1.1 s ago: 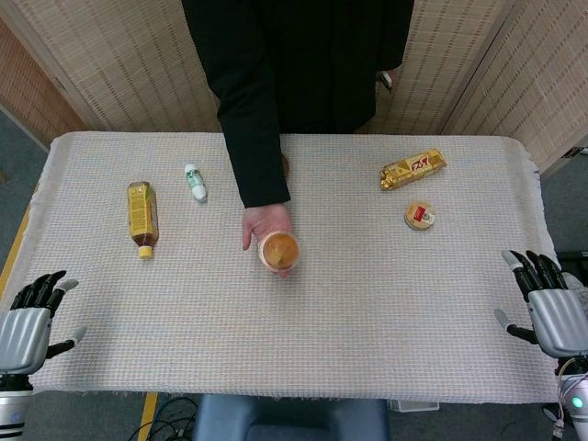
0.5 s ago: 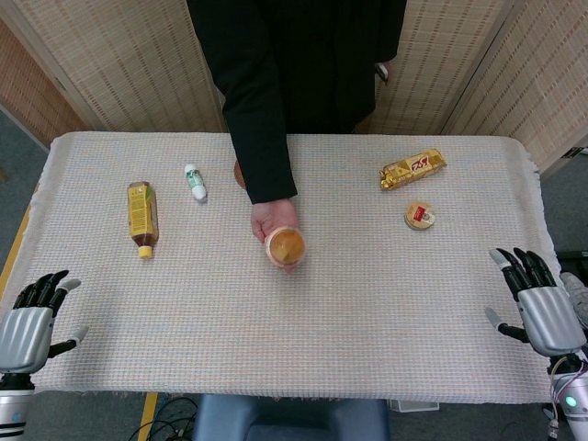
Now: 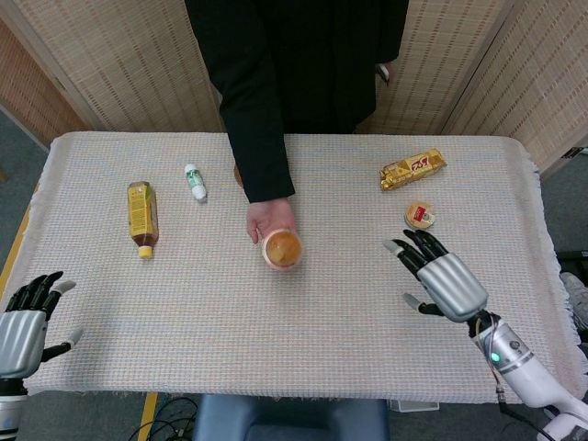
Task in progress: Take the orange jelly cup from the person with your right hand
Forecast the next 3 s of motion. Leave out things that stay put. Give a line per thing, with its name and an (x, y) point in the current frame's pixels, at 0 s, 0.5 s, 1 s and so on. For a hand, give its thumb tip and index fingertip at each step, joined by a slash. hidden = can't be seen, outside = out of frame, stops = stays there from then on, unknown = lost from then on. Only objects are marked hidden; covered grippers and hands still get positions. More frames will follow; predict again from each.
orange jelly cup: (282, 249) (281, 255) (275, 256) (273, 250) (332, 240) (368, 247) (370, 253)
left robot hand: (82, 329)/(74, 283) (68, 333)/(57, 287) (62, 334)/(50, 288) (61, 335)/(49, 289) (68, 333)/(58, 288) stops
right robot hand: (404, 295)/(384, 242) (310, 285)/(272, 239) (290, 271)/(264, 239) (286, 263)/(262, 232) (342, 254)/(324, 220) (375, 259)/(363, 227) (382, 263)/(368, 224)
human hand (person's right) on the left: (255, 243)/(275, 269) (254, 247)/(275, 272) (241, 247)/(269, 273) (235, 246)/(269, 272) (238, 246)/(274, 271) stops

